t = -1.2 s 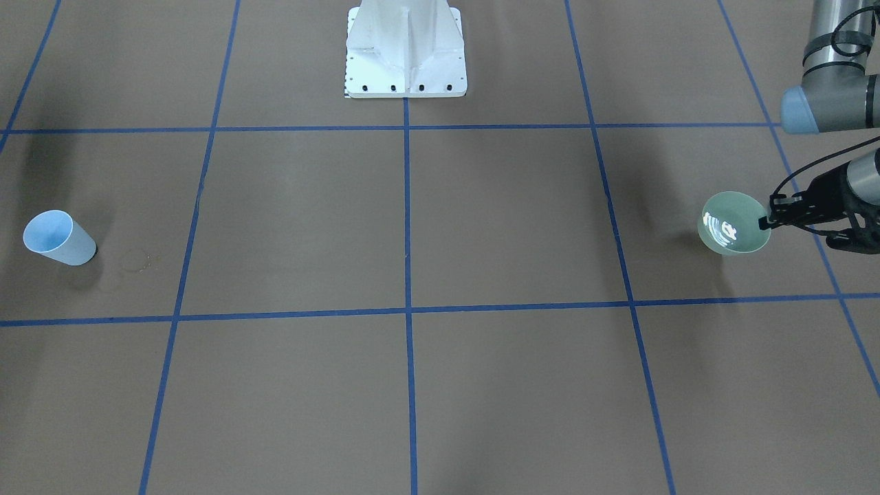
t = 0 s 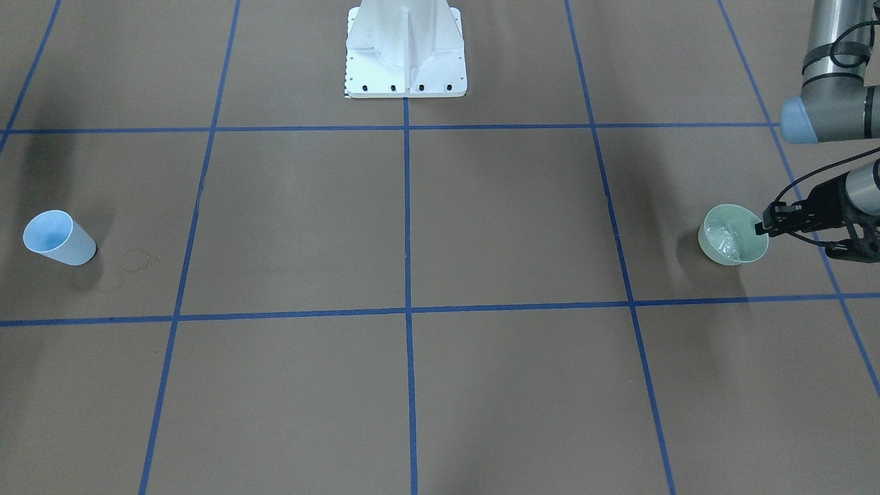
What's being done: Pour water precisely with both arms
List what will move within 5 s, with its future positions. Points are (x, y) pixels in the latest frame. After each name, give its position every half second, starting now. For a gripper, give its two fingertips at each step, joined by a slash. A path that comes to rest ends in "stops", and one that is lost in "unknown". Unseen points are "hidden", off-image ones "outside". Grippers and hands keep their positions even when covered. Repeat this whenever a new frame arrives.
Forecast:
robot's left gripper: (766, 233)/(753, 231) (817, 237)/(775, 228) outside outside outside outside stops

